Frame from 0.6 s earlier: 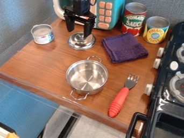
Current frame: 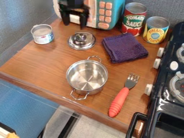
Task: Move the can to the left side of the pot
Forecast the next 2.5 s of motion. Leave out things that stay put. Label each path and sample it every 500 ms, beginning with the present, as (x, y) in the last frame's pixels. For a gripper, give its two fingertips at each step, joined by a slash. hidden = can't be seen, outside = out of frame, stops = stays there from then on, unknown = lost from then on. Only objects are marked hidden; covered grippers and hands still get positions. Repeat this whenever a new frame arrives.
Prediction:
small white-labeled tin can: (43, 34) (42, 35) (41, 39) (40, 43) (39, 53) (39, 63)
black robot gripper: (66, 25)/(82, 29) (52, 18)/(67, 21) (46, 25)/(62, 30) (40, 33)/(57, 38) (36, 43)/(54, 47) (32, 51)/(52, 55)

